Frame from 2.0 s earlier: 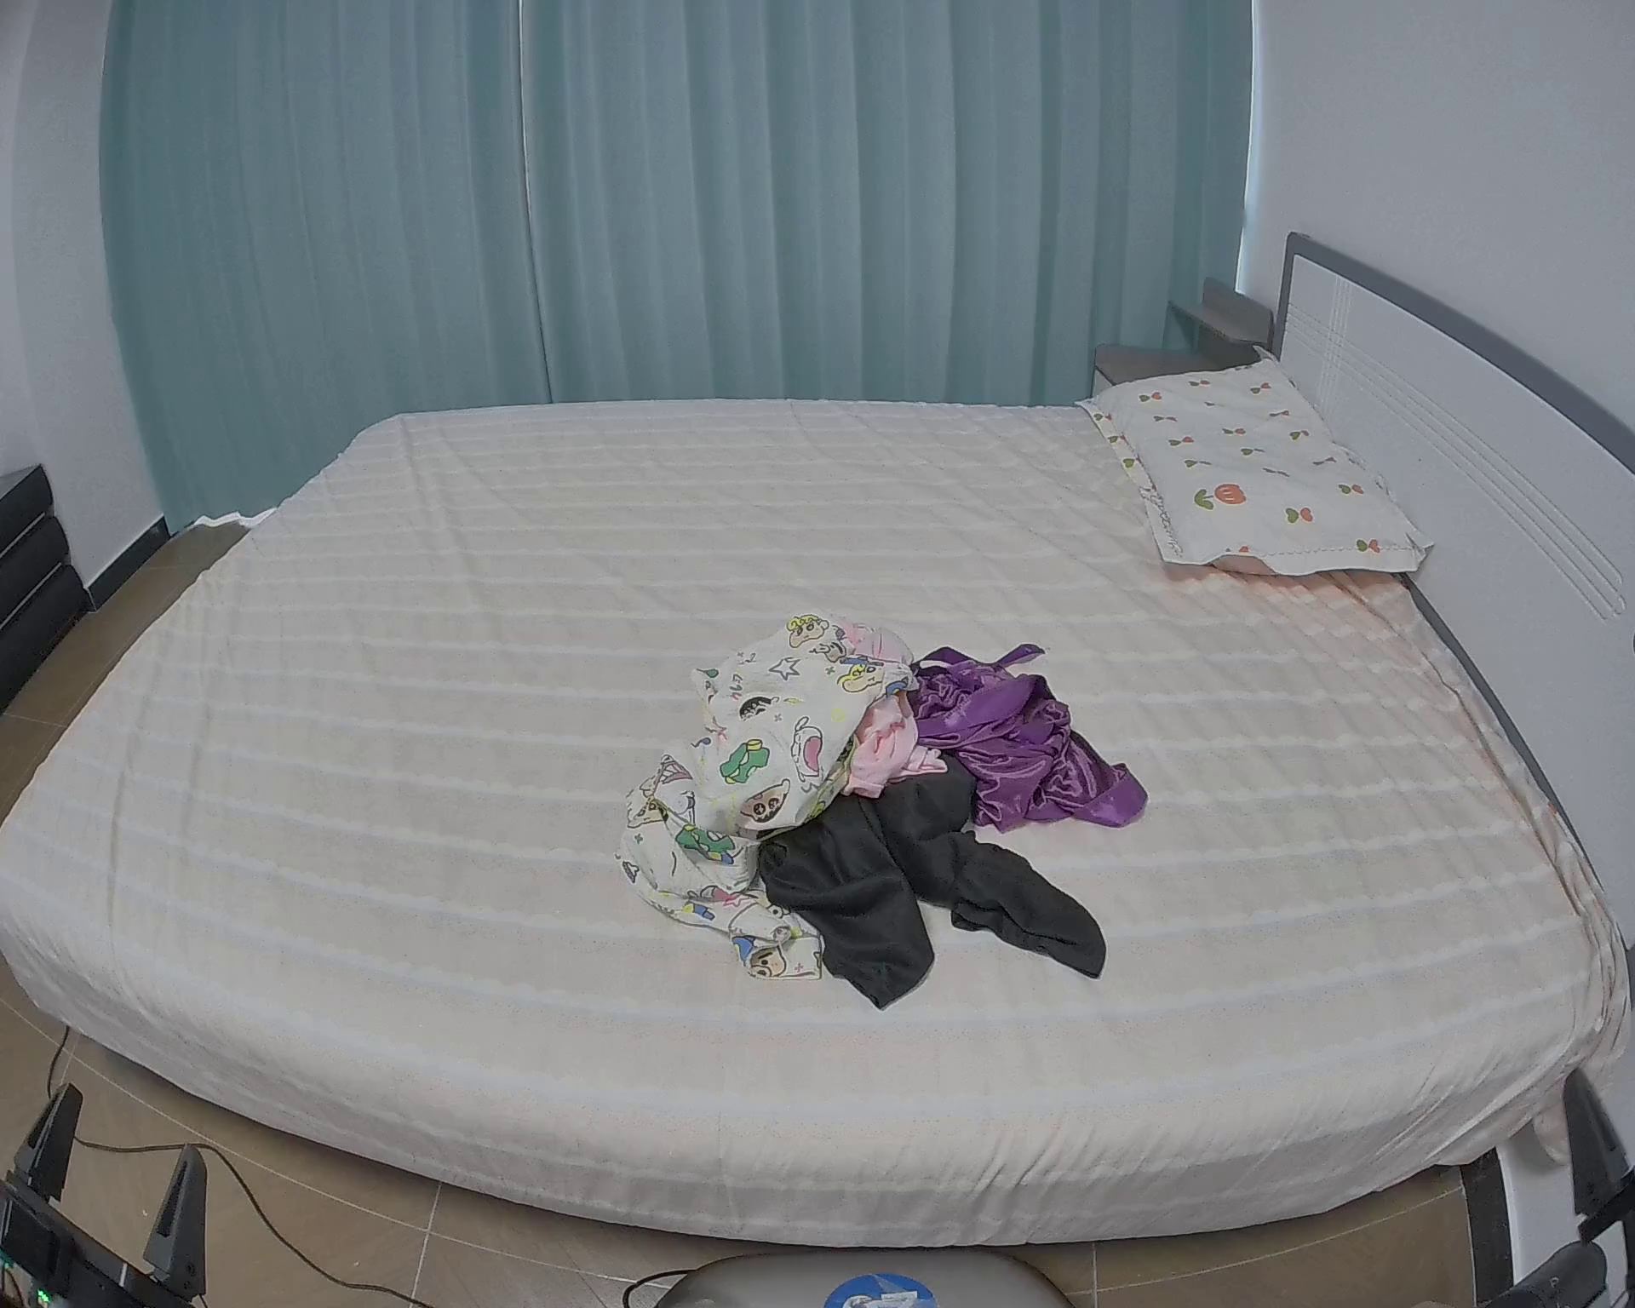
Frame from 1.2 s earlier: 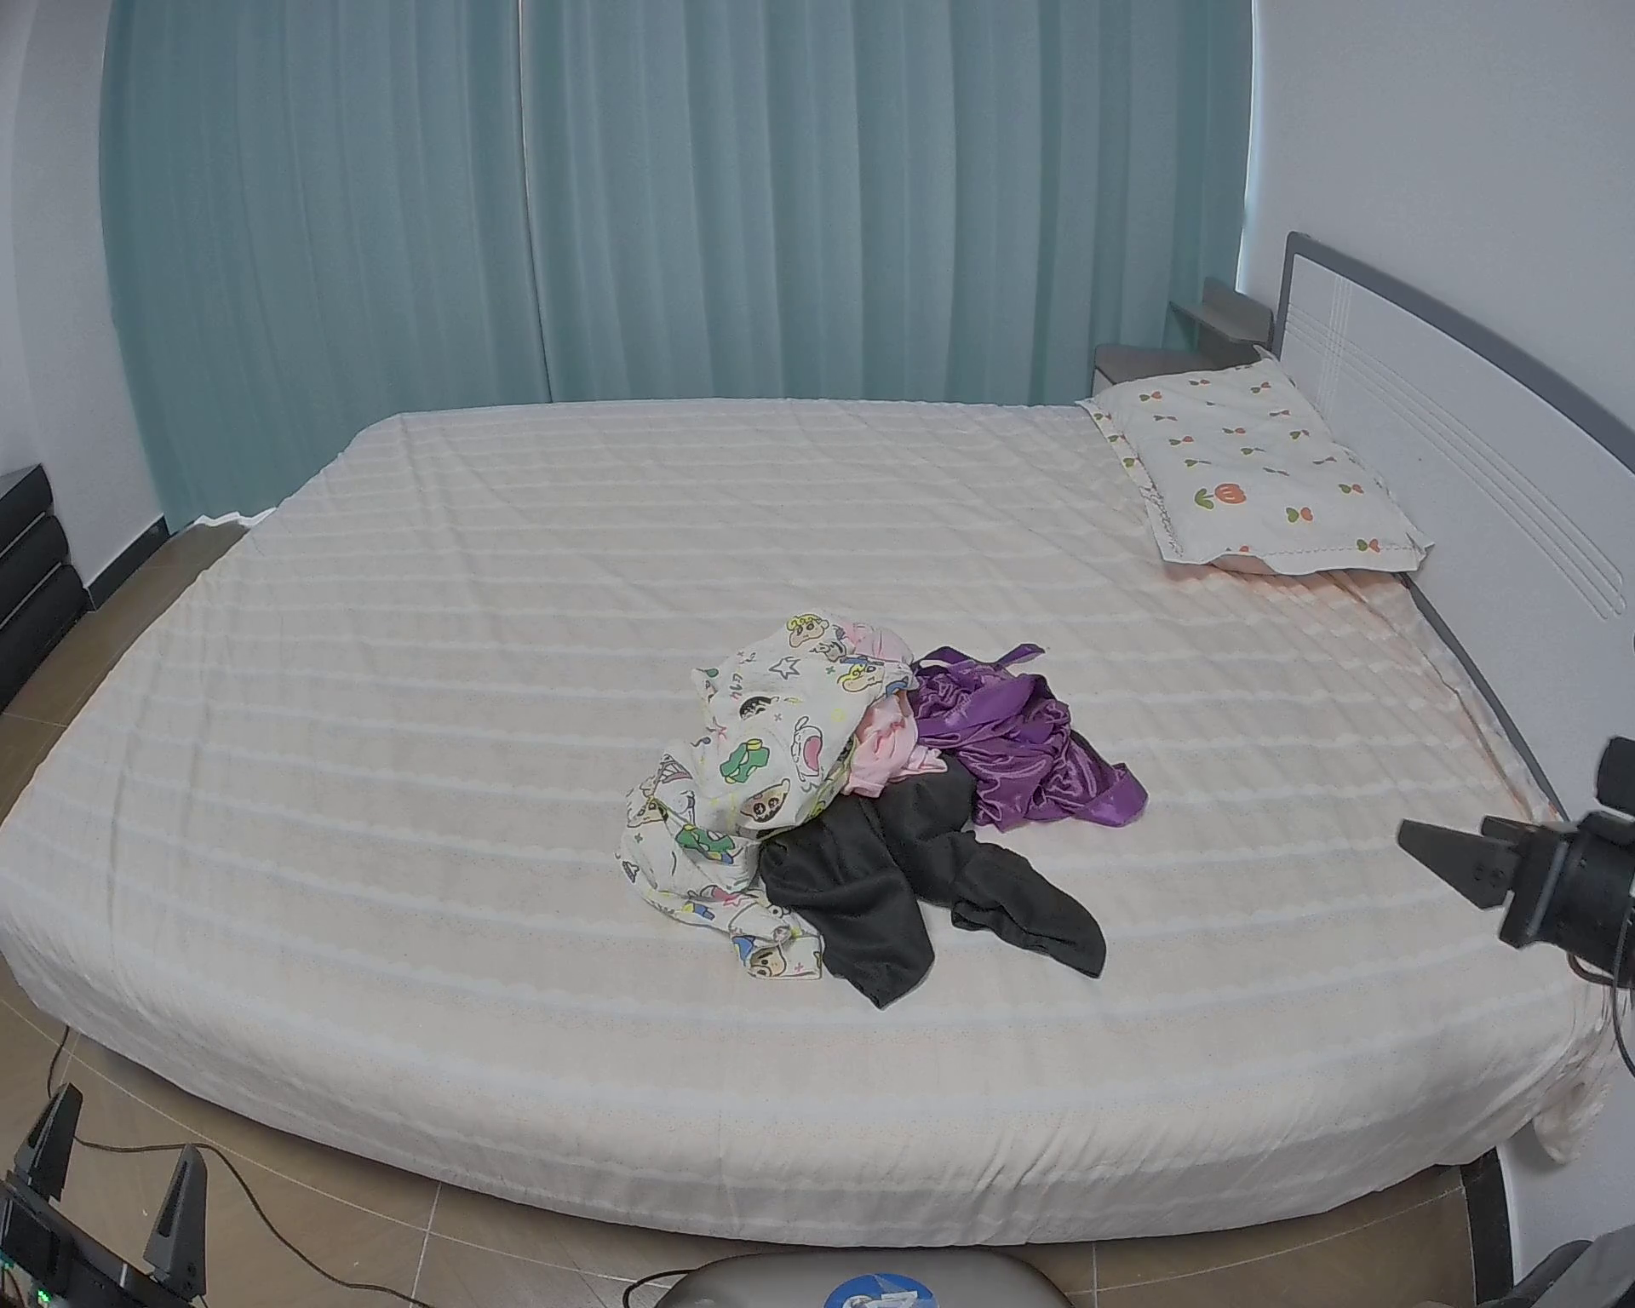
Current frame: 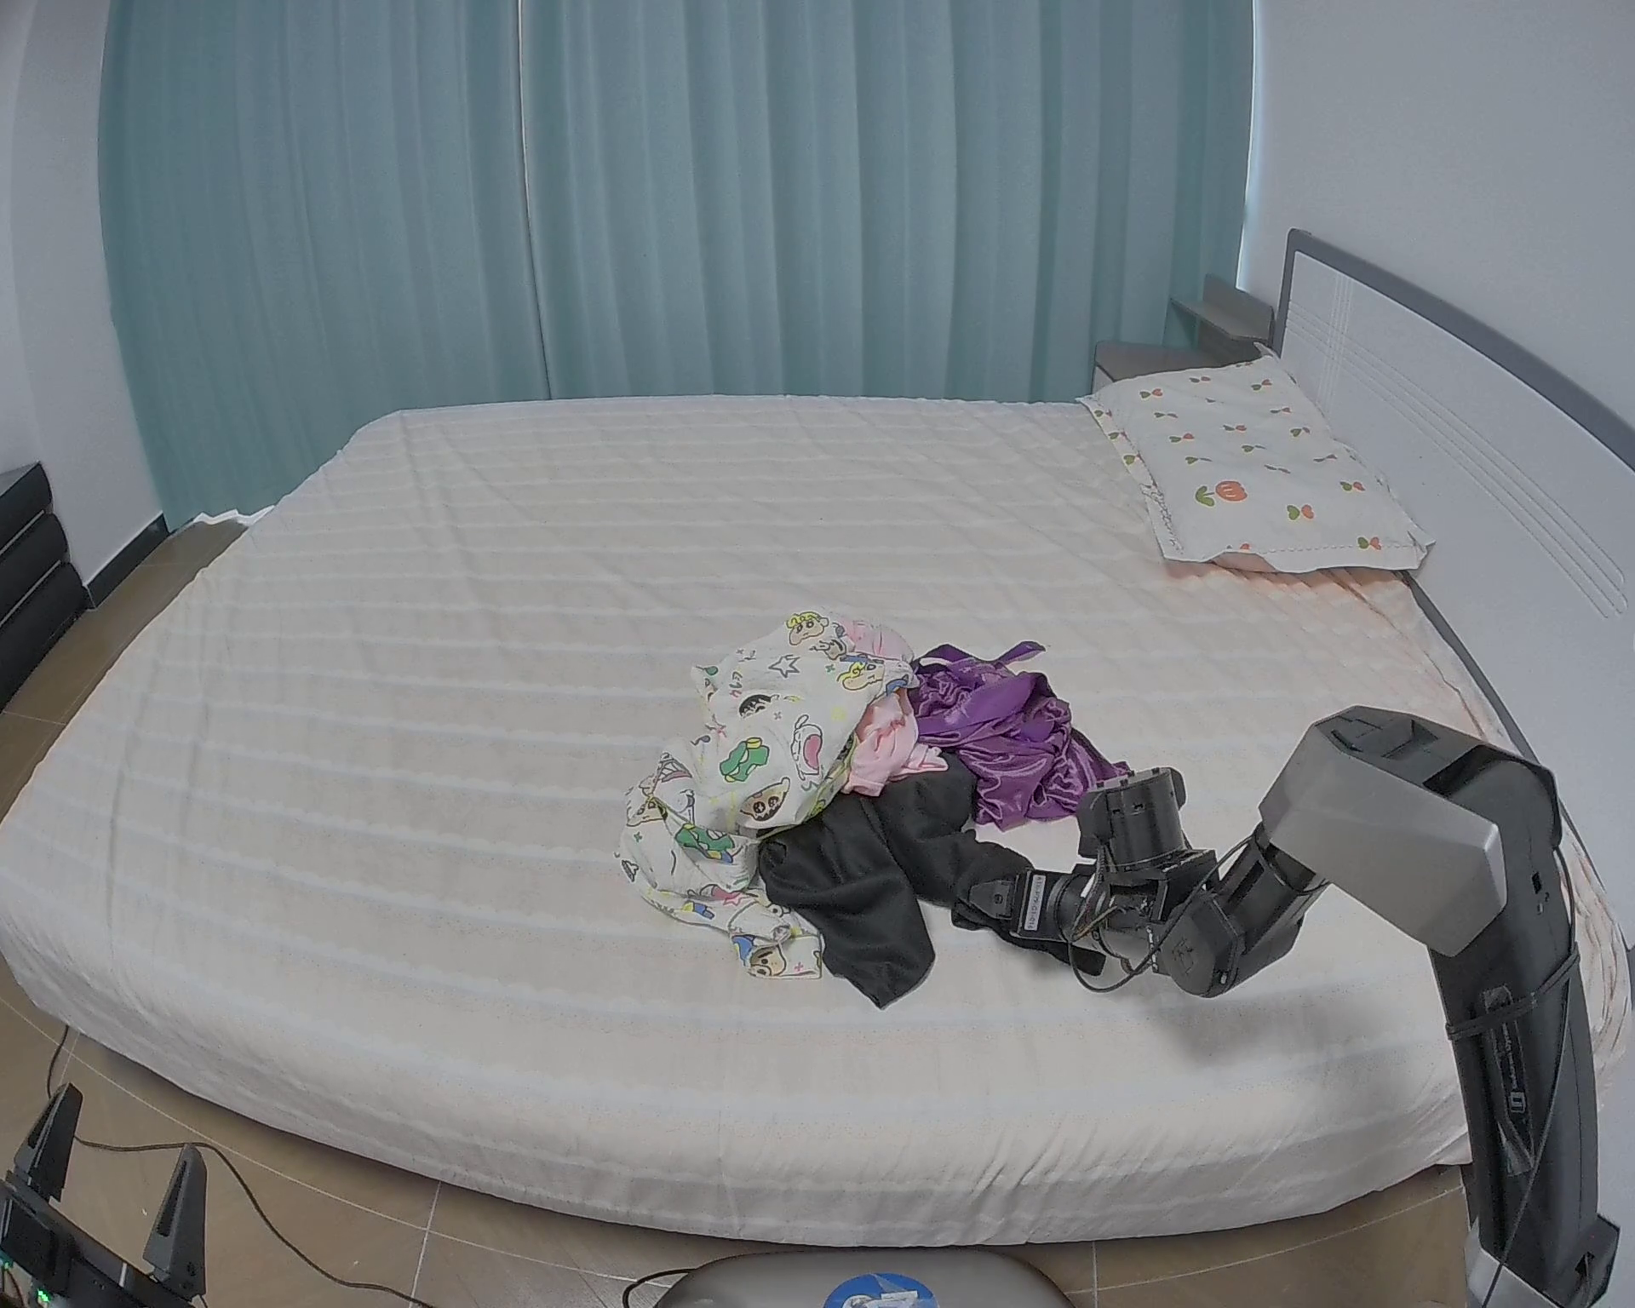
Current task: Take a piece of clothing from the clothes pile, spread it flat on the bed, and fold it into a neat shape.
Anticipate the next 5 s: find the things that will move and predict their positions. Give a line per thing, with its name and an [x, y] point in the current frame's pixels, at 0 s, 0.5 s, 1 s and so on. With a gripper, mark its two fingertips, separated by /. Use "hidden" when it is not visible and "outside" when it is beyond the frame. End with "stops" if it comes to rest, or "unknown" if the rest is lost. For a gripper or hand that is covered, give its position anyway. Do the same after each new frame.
robot's left gripper: [76, 1089]/[192, 1149] [76, 1089]/[192, 1149] [77, 1089]/[193, 1150] [78, 1087]/[193, 1150] [46, 945]/[147, 999] [273, 883]/[397, 892] [544, 894]/[676, 879] [756, 938]/[872, 917] [761, 975]/[873, 950] [770, 960]/[879, 929] [765, 970]/[874, 936]
robot's right gripper: [980, 884]/[1075, 895] [999, 863]/[1092, 873] [987, 888]/[1060, 892] [1048, 890]/[1054, 893] [1082, 890]/[1088, 894] [1087, 893]/[1092, 897] [1086, 895]/[1090, 900] [1081, 901]/[1085, 906] stops

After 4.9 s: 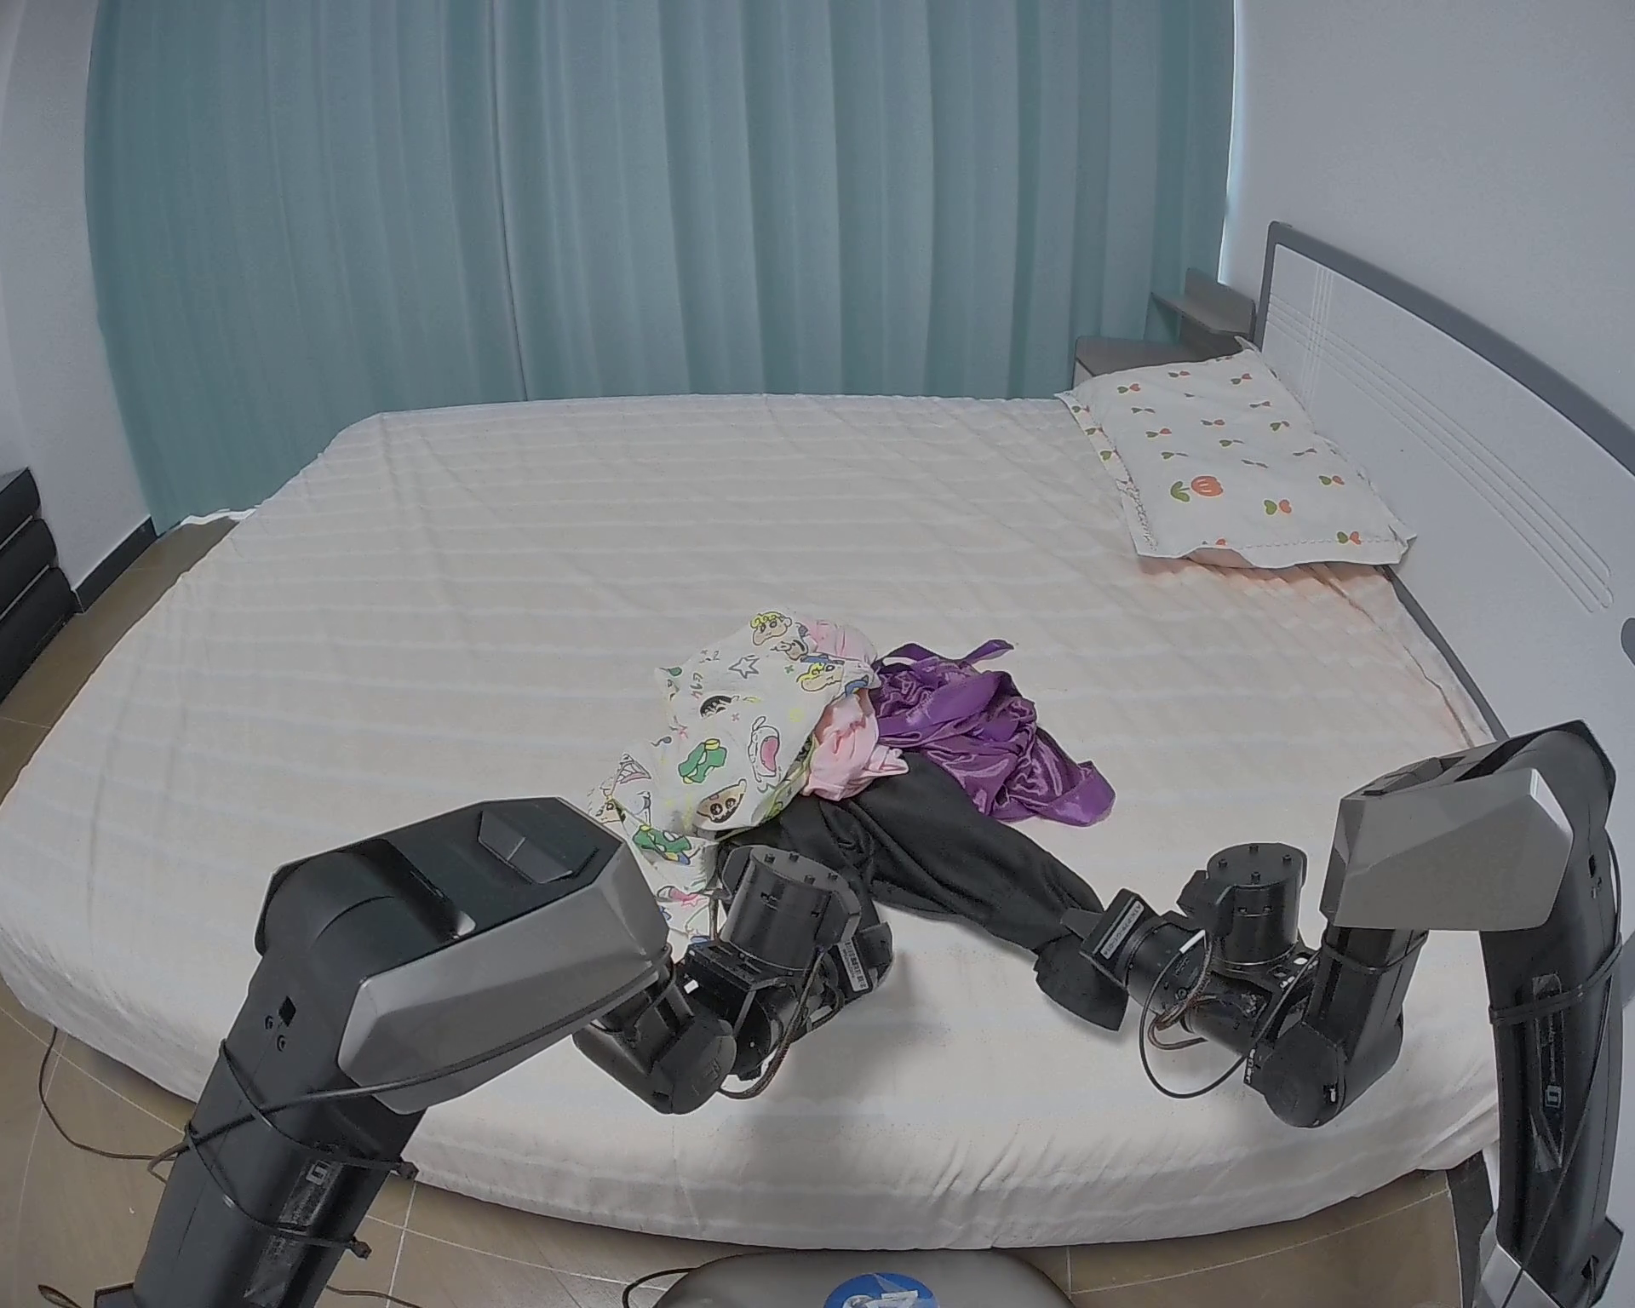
black T-shirt: [904, 869] [904, 869] [904, 869] [904, 869] [902, 867] [900, 860] [899, 841] [878, 858] [853, 879] [858, 843] [863, 833]
robot's left gripper: [772, 963]/[880, 931] [770, 960]/[876, 913] [788, 961]/[894, 920] [790, 946]/[897, 909] [828, 955]/[835, 953] [805, 932]/[812, 929] [685, 681]/[692, 675] [600, 702]/[605, 695] [611, 761]/[615, 755] [596, 743]/[600, 736] [592, 736]/[596, 730]
robot's right gripper: [1073, 909]/[1077, 914] [1073, 910]/[1077, 915] [1072, 913]/[1077, 917] [1071, 913]/[1075, 918] [1070, 914]/[1075, 918] [1080, 881]/[1085, 885] [1105, 675]/[1108, 680] [1034, 680]/[1038, 684] [1024, 715]/[1029, 720] [1025, 680]/[1030, 684] [1040, 648]/[1045, 653]

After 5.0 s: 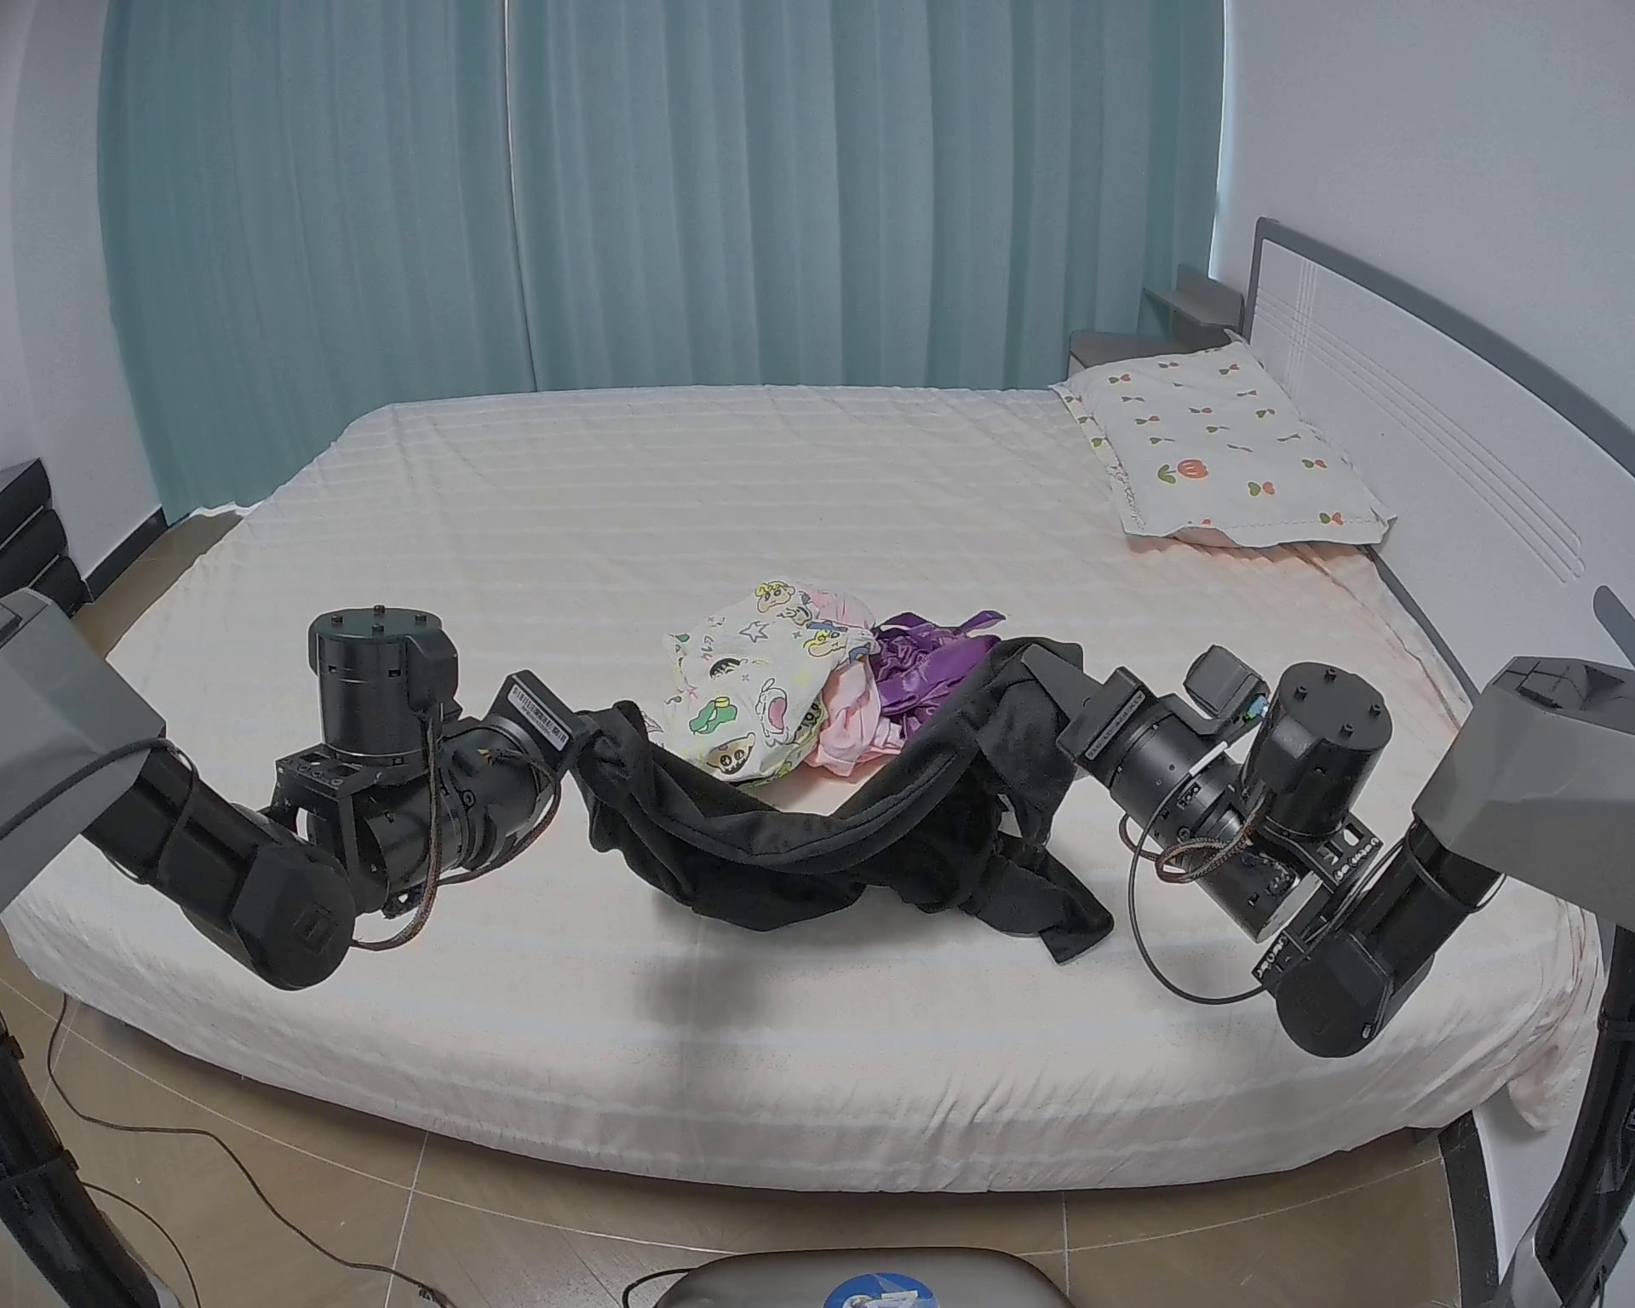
black T-shirt: [863, 833] [862, 815] [863, 794] [863, 779] [856, 777] [843, 766] [830, 762] [824, 774] [823, 797] [827, 823] [844, 860]
robot's left gripper: [592, 736]/[596, 730] [562, 714]/[566, 707] [510, 673]/[514, 666] [492, 657]/[495, 650] [477, 638]/[480, 631] [457, 624]/[461, 616] [447, 616]/[450, 608] [452, 624]/[456, 616] [473, 640]/[476, 633] [470, 629]/[474, 622] [465, 687]/[469, 680]
robot's right gripper: [1040, 648]/[1045, 653] [1042, 635]/[1048, 639] [1050, 565]/[1055, 570] [1064, 532]/[1069, 536] [1059, 521]/[1064, 525] [1039, 480]/[1045, 485] [1034, 468]/[1040, 473] [1045, 496]/[1050, 501] [1067, 511]/[1072, 516] [1108, 505]/[1113, 510] [1184, 568]/[1188, 573]

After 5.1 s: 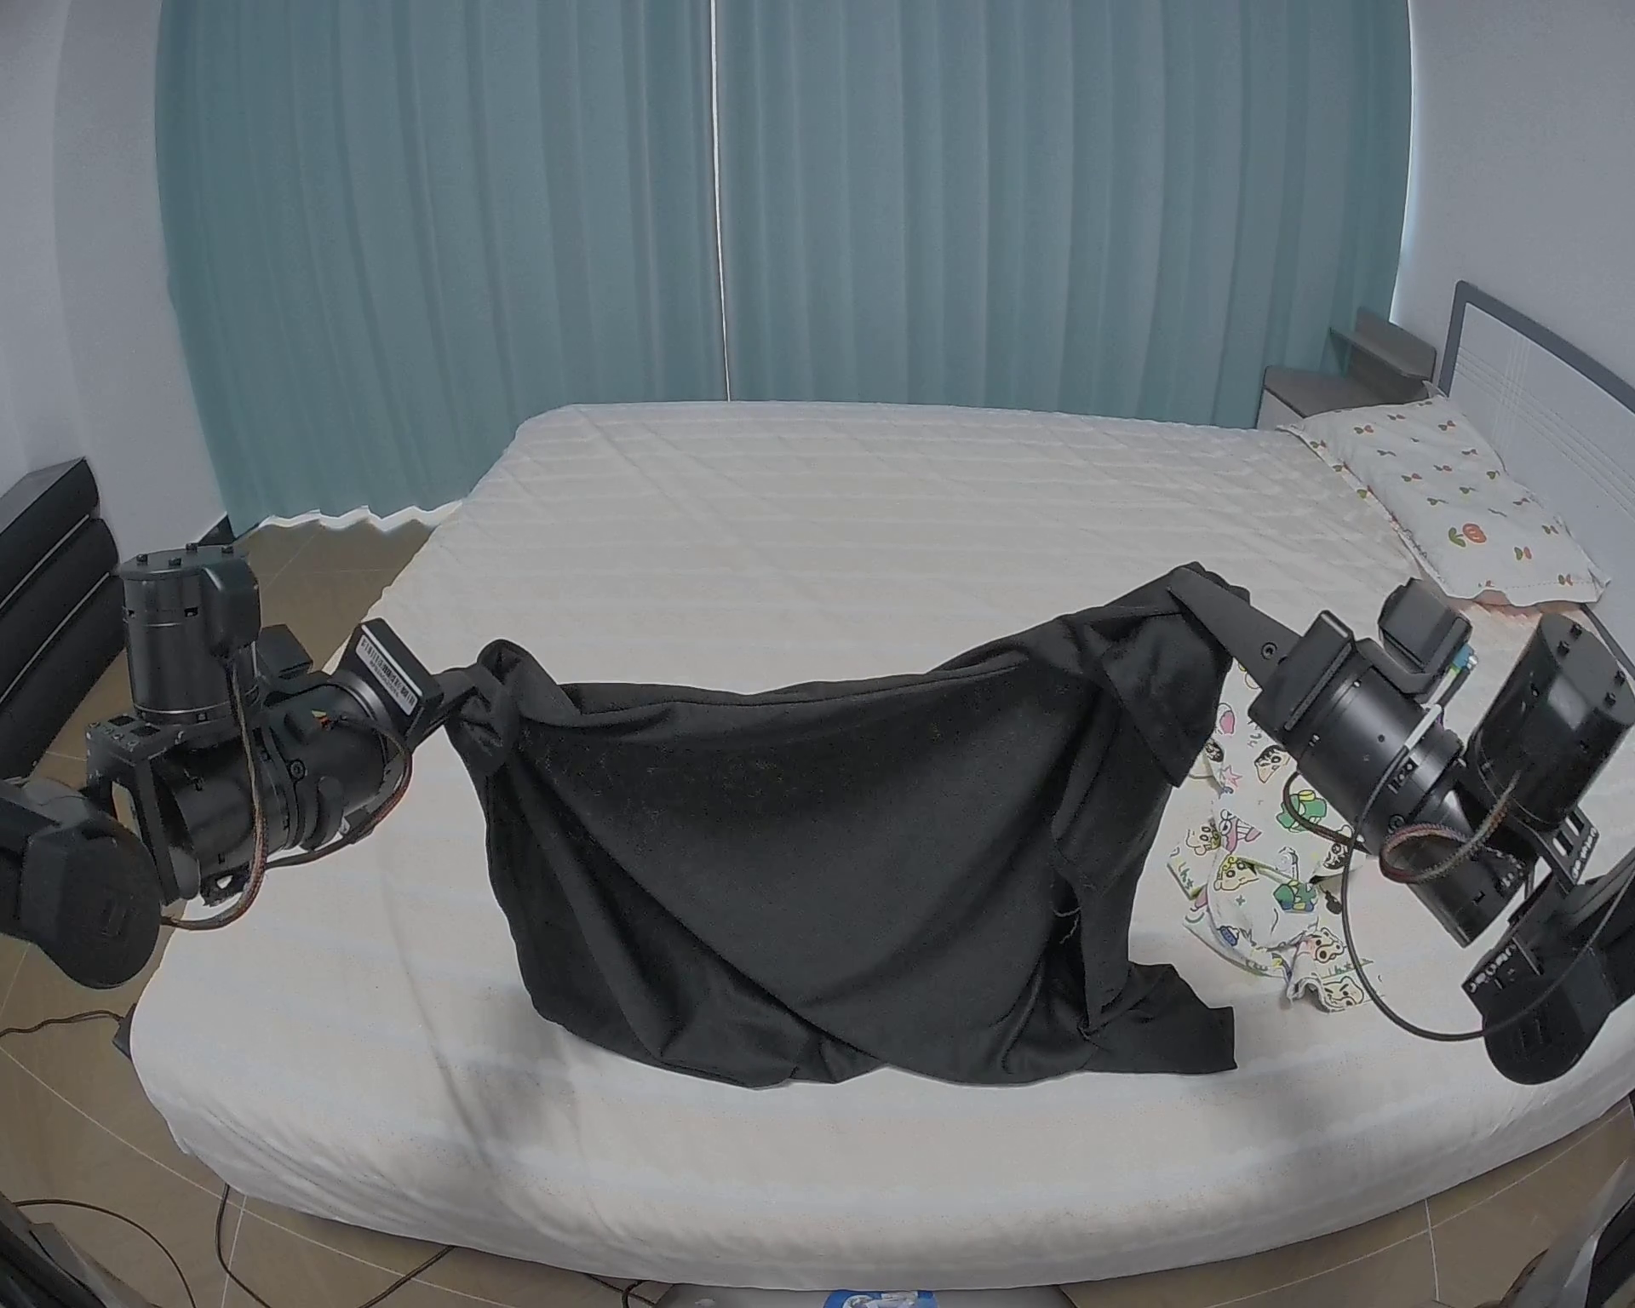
black T-shirt: [848, 869] [874, 797] [888, 735] [861, 781] [851, 865] [853, 937] [853, 953] stops
robot's left gripper: [463, 701]/[468, 694] [411, 679]/[415, 670] [375, 592]/[379, 583] [475, 614]/[480, 606] [563, 683]/[568, 676] [552, 754]/[621, 671] [526, 818]/[593, 739] [511, 888]/[578, 803] [465, 1045]/[549, 976] [459, 1091]/[555, 1039] [497, 1094]/[543, 1075]
robot's right gripper: [1201, 575]/[1205, 580] [1341, 482]/[1341, 489] [1401, 215]/[1401, 226] [1185, 353]/[1190, 360] [1095, 538]/[1101, 542] [1041, 621]/[1119, 668] [1069, 708]/[1144, 752] [1083, 638]/[1153, 696] [1105, 816]/[1186, 862] [1111, 854]/[1198, 894] [1102, 851]/[1193, 885]

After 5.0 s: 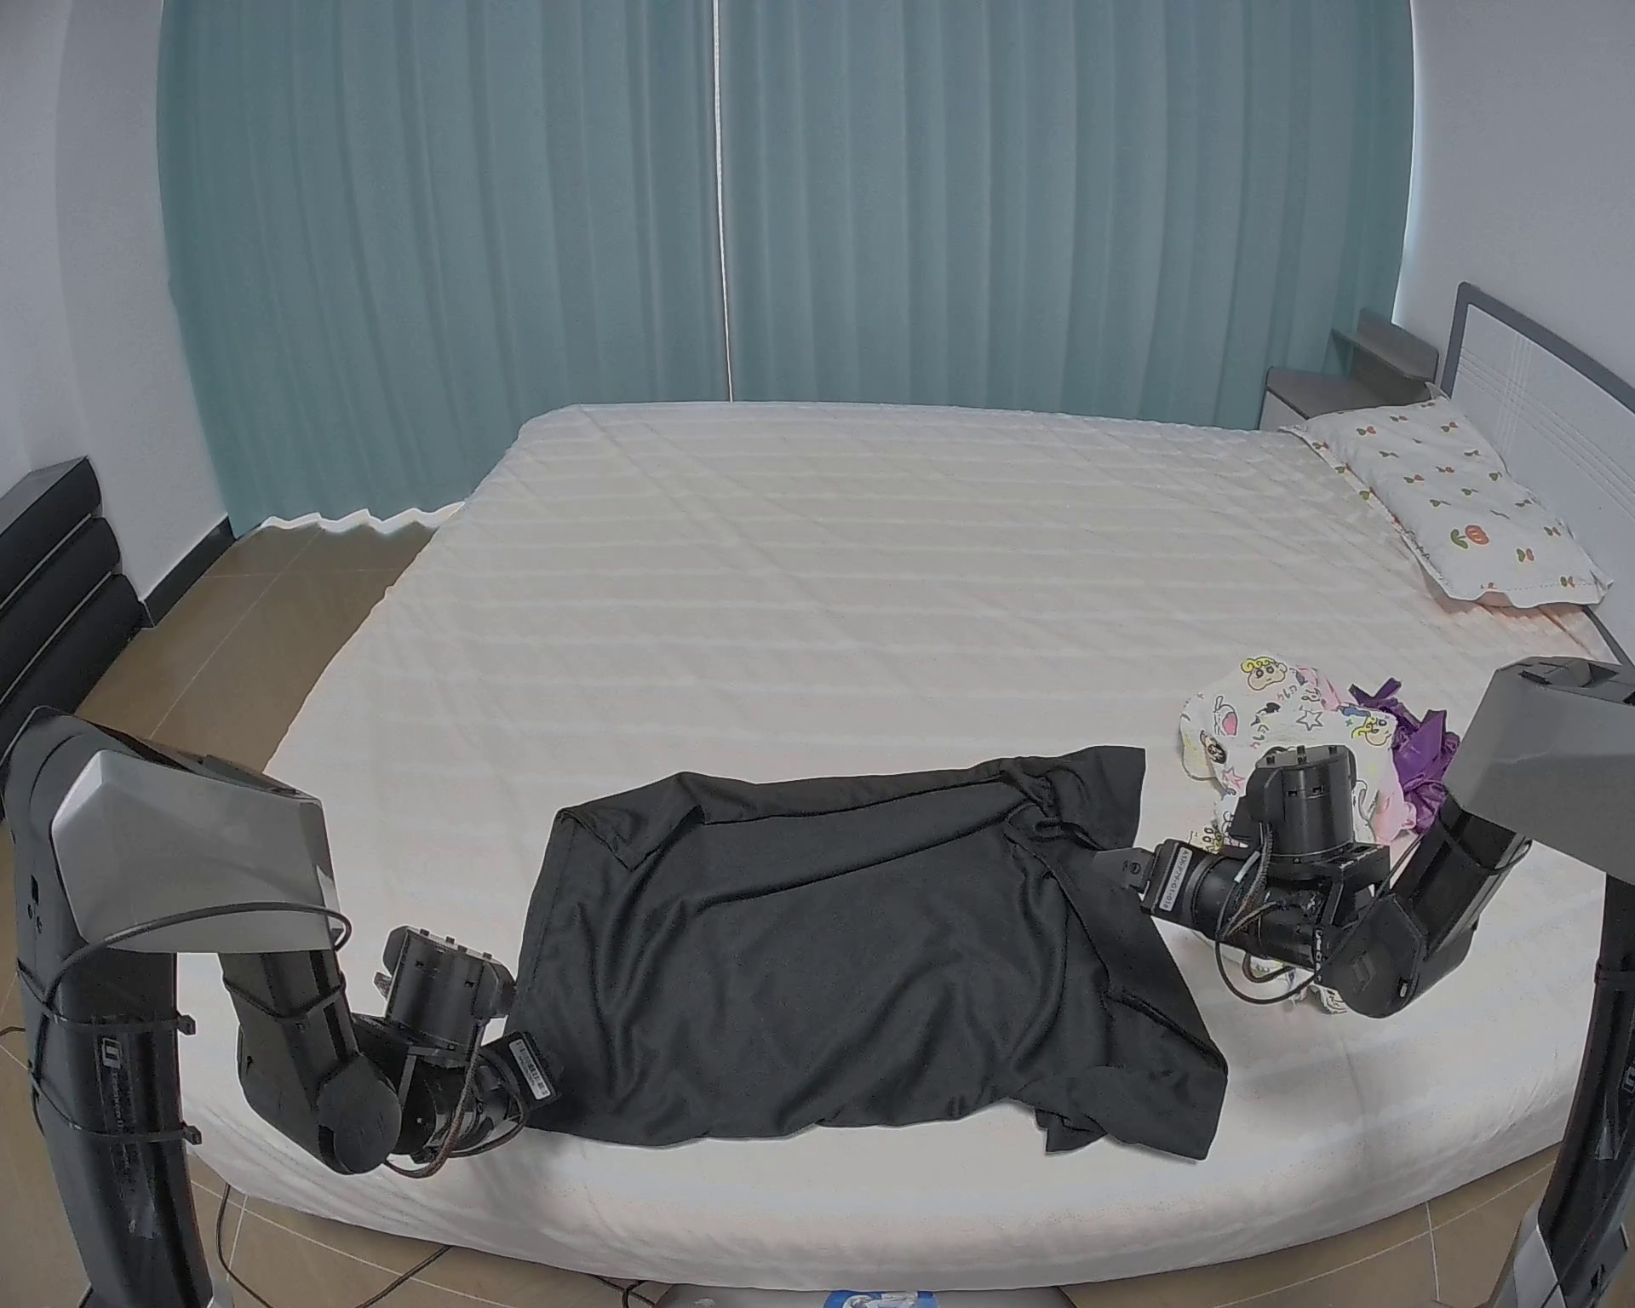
black T-shirt: [853, 953] [851, 953] [843, 953] [841, 950] [839, 947] [838, 945] [838, 945] [838, 944] [835, 933] [831, 920] [835, 920]
robot's left gripper: [497, 1094]/[543, 1075] [471, 1103]/[477, 1102] [451, 1102]/[457, 1100] [440, 1100]/[446, 1098] [431, 1103]/[437, 1101] [439, 1105]/[445, 1103] [446, 1101]/[451, 1099] [446, 1097]/[452, 1095] [457, 1022]/[462, 1019] [459, 993]/[463, 989] [459, 995]/[464, 991]
robot's right gripper: [1102, 851]/[1193, 885] [1081, 890]/[1182, 897] [1074, 938]/[1162, 929] [1147, 935]/[1152, 934] [1230, 893]/[1235, 893] [1187, 852]/[1266, 886] [1152, 993]/[1238, 1021] [1147, 1001]/[1192, 1013] [1163, 867]/[1167, 869] [1119, 833]/[1158, 849] [1155, 885]/[1229, 921]

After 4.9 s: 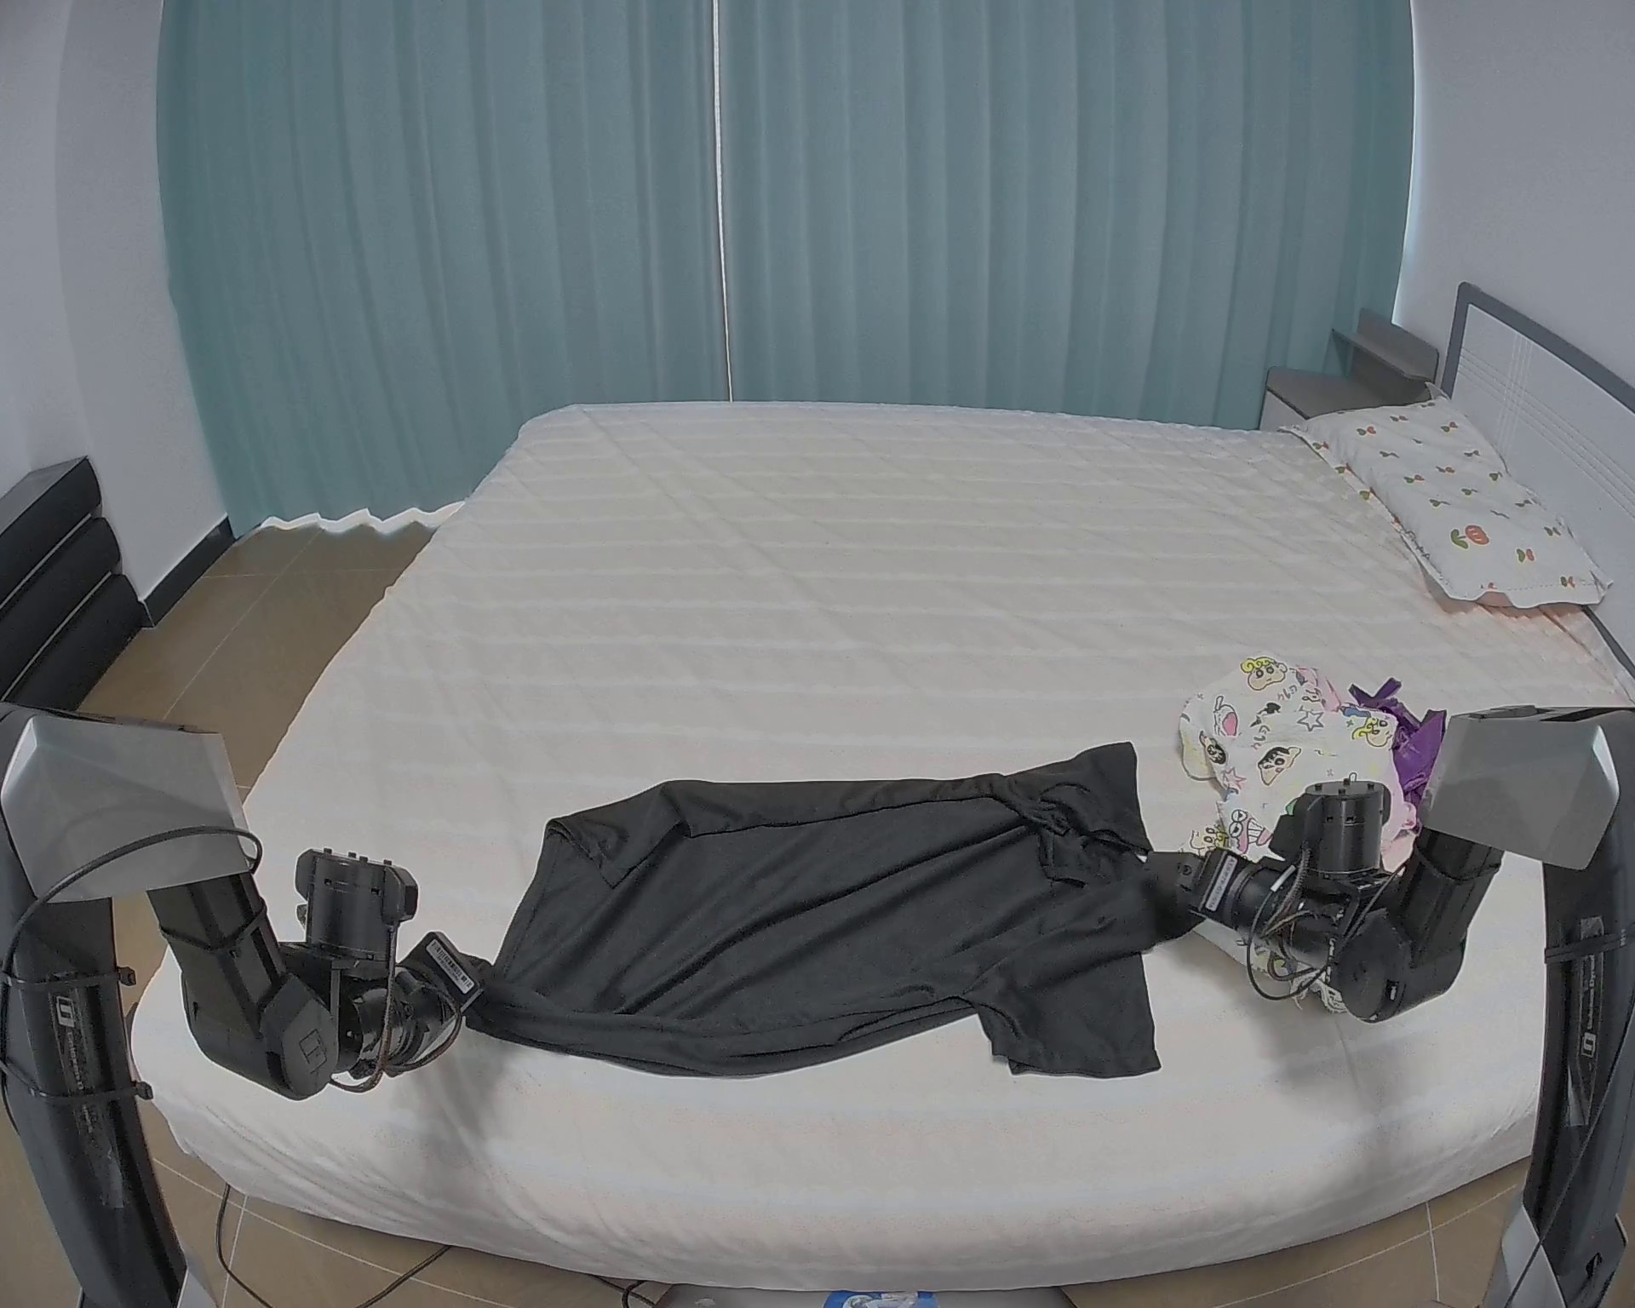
black T-shirt: [835, 920] [835, 920] [841, 927] [846, 935] [860, 962] [868, 984] stops
robot's left gripper: [459, 995]/[463, 991] [463, 999]/[467, 994] [463, 998]/[467, 994] [462, 1004]/[466, 1000] [457, 1093]/[463, 1091] [461, 1156]/[467, 1156] [404, 1152]/[516, 1141] [367, 974]/[464, 927] [472, 816]/[553, 745] [556, 882]/[635, 813] [582, 901]/[663, 835]
robot's right gripper: [1154, 862]/[1227, 899] [1109, 974]/[1191, 1000] [1095, 1002]/[1143, 1012] [1184, 1051]/[1188, 1052] [1264, 1122]/[1269, 1123] [1280, 1153]/[1285, 1153] [1235, 1125]/[1325, 1122] [1227, 987]/[1296, 1036] [1185, 929]/[1237, 998] [1162, 974]/[1215, 1041] [1156, 983]/[1209, 1049]

